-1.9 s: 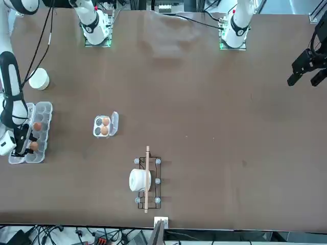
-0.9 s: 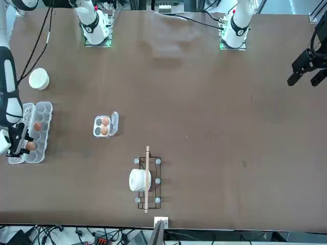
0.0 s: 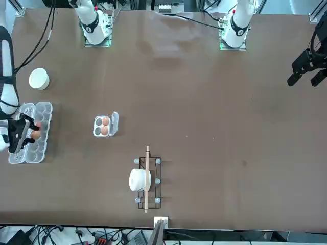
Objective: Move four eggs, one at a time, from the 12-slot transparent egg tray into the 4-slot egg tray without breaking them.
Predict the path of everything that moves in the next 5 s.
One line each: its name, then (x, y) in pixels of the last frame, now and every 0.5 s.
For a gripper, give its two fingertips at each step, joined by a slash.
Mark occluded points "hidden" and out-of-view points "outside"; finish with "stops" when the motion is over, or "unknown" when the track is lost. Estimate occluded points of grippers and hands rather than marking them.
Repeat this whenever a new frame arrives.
brown egg: (35, 135) (48, 131) (63, 129) (75, 125) (87, 122) (94, 120) (96, 120) (97, 121) stops
left gripper: (39, 129)/(34, 141) (52, 126)/(46, 137) (68, 123)/(60, 133) (80, 120)/(72, 130) (92, 118)/(85, 126) (98, 116)/(92, 124) (100, 116)/(93, 124) (101, 117)/(95, 124) stops

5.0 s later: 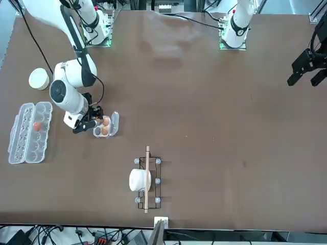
left gripper: (102, 118)/(96, 125) (103, 117)/(95, 126) (94, 120)/(85, 128) (75, 117)/(64, 126) (58, 110)/(48, 122) (49, 108)/(40, 123) (41, 111)/(34, 127) (37, 117)/(31, 133) (38, 118)/(33, 135) (40, 118)/(35, 134) (40, 118)/(36, 134)

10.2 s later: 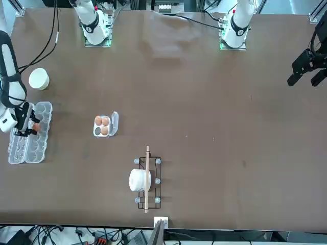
reddish-brown egg: (36, 127) (29, 127) (33, 124) (44, 125) (57, 129) (70, 132) (79, 133) (87, 132) (91, 132) (94, 130) (94, 129)
left gripper: (39, 121)/(36, 133) (32, 121)/(29, 133) (37, 118)/(32, 130) (47, 119)/(42, 131) (61, 123)/(54, 134) (75, 127)/(66, 137) (84, 129)/(76, 137) (91, 129)/(84, 137) (95, 129)/(88, 136) (97, 127)/(91, 134) (98, 125)/(92, 133)

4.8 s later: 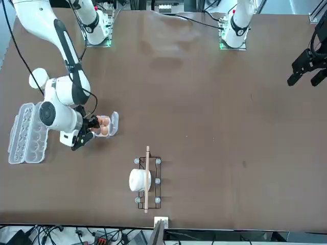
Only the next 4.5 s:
left gripper: (98, 126)/(92, 133) (99, 125)/(92, 133) (100, 124)/(93, 134) (101, 124)/(93, 135) (97, 125)/(88, 136) (86, 127)/(75, 135) (77, 122)/(63, 127) (69, 108)/(52, 112) (62, 94)/(44, 95) (54, 82)/(34, 82)

